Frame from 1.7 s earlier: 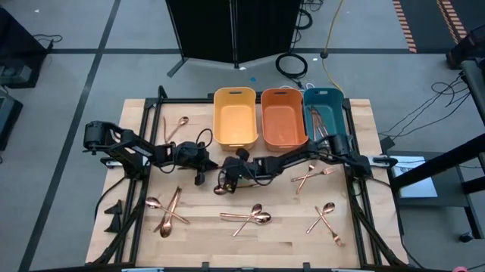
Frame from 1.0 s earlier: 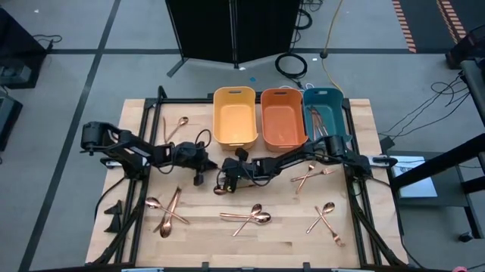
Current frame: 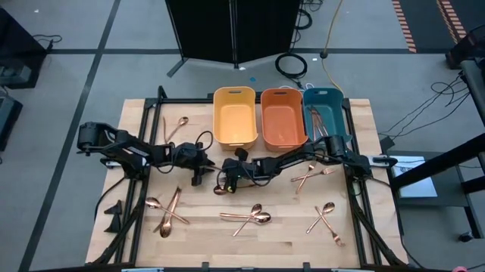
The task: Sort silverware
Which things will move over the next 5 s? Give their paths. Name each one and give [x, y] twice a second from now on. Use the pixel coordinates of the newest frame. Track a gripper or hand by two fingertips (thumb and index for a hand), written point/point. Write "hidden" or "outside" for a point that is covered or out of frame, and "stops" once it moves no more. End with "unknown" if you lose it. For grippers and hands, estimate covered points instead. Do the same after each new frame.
copper knife: [214, 168] [214, 168] [214, 168] [213, 168] [209, 162] [209, 149] [224, 136] [251, 126] [276, 119] [299, 116] [302, 105]
robot's left gripper: [213, 166]/[213, 172] [212, 169]/[212, 170] [212, 169]/[212, 169] [213, 168]/[213, 169] [211, 163]/[211, 163] [213, 150]/[213, 150] [235, 139]/[235, 139] [268, 127]/[268, 128] [286, 126]/[286, 126] [310, 125]/[310, 126] [314, 113]/[314, 113]
robot's right gripper: [225, 171]/[225, 171] [224, 170]/[224, 170] [223, 171]/[225, 166] [224, 168]/[227, 161] [233, 162]/[237, 155] [264, 145]/[270, 140] [272, 144]/[278, 139] [280, 142]/[285, 137] [288, 137]/[294, 131] [303, 124]/[310, 119] [306, 122]/[313, 117]

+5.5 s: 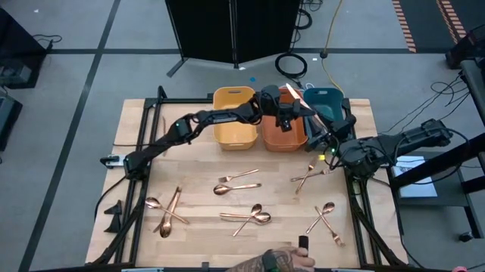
copper knife: [305, 107] [306, 110] [305, 110] [305, 110] [305, 112] [305, 112] [306, 112] [307, 112] [311, 116] [316, 120] [321, 124]
human hand: [299, 249]/[308, 252] [300, 246]/[311, 252] [298, 246]/[308, 250] [296, 247]/[306, 251] [296, 247]/[306, 251] [295, 246]/[306, 250] [295, 246]/[308, 250] [296, 248]/[311, 251] [290, 245]/[304, 248] [281, 241]/[294, 243] [274, 238]/[286, 239]
robot's left gripper: [314, 114]/[314, 114] [312, 119]/[312, 119] [310, 117]/[310, 117] [308, 118]/[308, 118] [309, 118]/[308, 118] [309, 119]/[307, 119] [309, 117]/[307, 117] [310, 116]/[308, 116] [308, 112]/[305, 113] [310, 116]/[305, 115] [306, 77]/[303, 83]
robot's right gripper: [309, 117]/[317, 113] [310, 113]/[319, 110] [311, 112]/[319, 108] stops

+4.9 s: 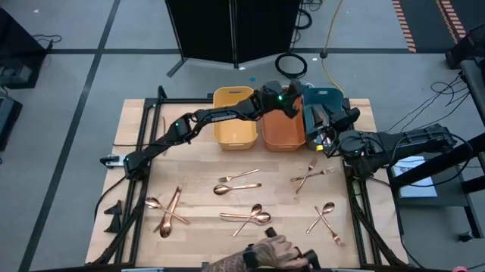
robot's left gripper: [308, 85]/[304, 90] [263, 85]/[264, 96] [229, 146]/[231, 157] [198, 184]/[203, 193] [213, 207]/[216, 216] [247, 207]/[247, 217] [246, 216]/[244, 226] [245, 216]/[244, 226] [243, 219]/[242, 225] [241, 217]/[240, 223] [241, 217]/[241, 218]
robot's right gripper: [313, 108]/[322, 104] [287, 140]/[290, 131] [276, 177]/[275, 168] [275, 187]/[273, 177] [278, 192]/[277, 182] [279, 191]/[278, 182] [286, 185]/[285, 176] stops

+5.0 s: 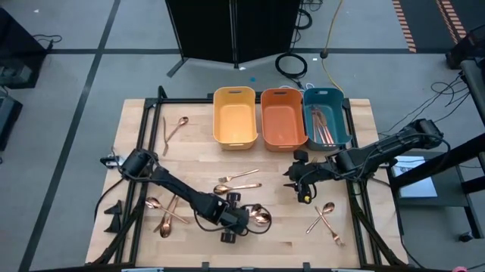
copper fork: [241, 215] [242, 173] [244, 131] [255, 101] [272, 105] [279, 119] [277, 128] stops
robot's left gripper: [241, 217]/[241, 218] [236, 195]/[236, 195] [242, 134]/[242, 134] [256, 103]/[256, 103] [274, 107]/[274, 107] [278, 116]/[278, 116] [272, 114]/[272, 114] [271, 115]/[274, 114] [260, 101]/[264, 103] [198, 103]/[202, 105] [170, 126]/[174, 126]
robot's right gripper: [284, 185]/[283, 176] [284, 167]/[286, 158] [282, 131]/[285, 122] [285, 106]/[290, 99] [292, 86]/[298, 81] [291, 87]/[297, 81] [291, 89]/[297, 84] [291, 96]/[296, 90] [297, 95]/[303, 89] [295, 101]/[300, 96] [287, 107]/[292, 103]

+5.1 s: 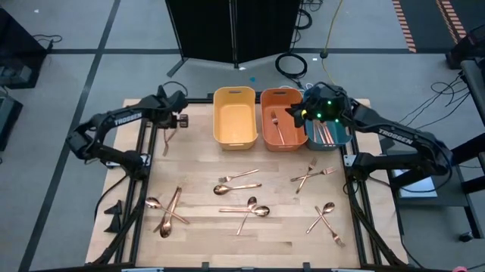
copper fork: [165, 137] [165, 137] [165, 137] [165, 137] [165, 137] [167, 135] [174, 126] [200, 97] [235, 97] [260, 107] [270, 107]
human hand: outside outside outside outside outside outside outside outside outside [214, 261]/[225, 263] [236, 252]/[246, 255]
robot's left gripper: [166, 124]/[170, 124] [163, 129]/[167, 129] [161, 133]/[165, 132] [162, 133]/[166, 132] [164, 133]/[167, 133] [166, 133]/[166, 133] [174, 121]/[174, 121] [206, 91]/[206, 91] [237, 95]/[237, 95] [264, 108]/[264, 108] [274, 114]/[274, 114]
robot's right gripper: [285, 110]/[290, 106] [282, 117]/[286, 113] [282, 118]/[286, 113] [282, 117]/[287, 113] [282, 117]/[286, 113] [281, 119]/[285, 115] [281, 119]/[285, 116] [281, 118]/[286, 115] [286, 109]/[291, 107] stops

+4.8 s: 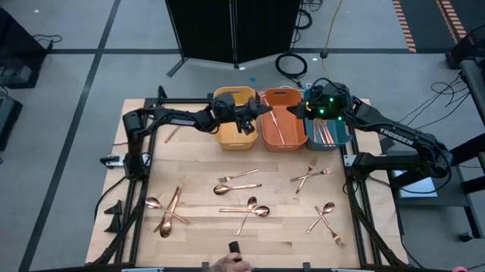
copper fork: [269, 108] [271, 107] [271, 115] [271, 121] [271, 123] stops
human hand: [231, 254]/[242, 257] [242, 250]/[252, 252] [243, 251]/[253, 251] [244, 251]/[254, 250] [244, 250]/[253, 249] [243, 251]/[253, 250] outside outside outside outside outside
robot's left gripper: [272, 109]/[272, 109] [275, 113]/[275, 113] [272, 120]/[272, 120] [274, 121]/[273, 122] [275, 121]/[272, 123] [275, 119]/[272, 120] [279, 104]/[278, 108] [278, 120]/[277, 125] [282, 139]/[283, 145] [292, 172]/[295, 178] [305, 174]/[308, 178]
robot's right gripper: [287, 108]/[291, 108] [287, 107]/[291, 107] [287, 105]/[291, 105] [286, 106]/[290, 106] [286, 106]/[290, 106] [286, 106]/[290, 105] [285, 103]/[288, 101] [287, 99]/[290, 97] [295, 128]/[295, 123] [313, 141]/[311, 136] [319, 146]/[318, 141]

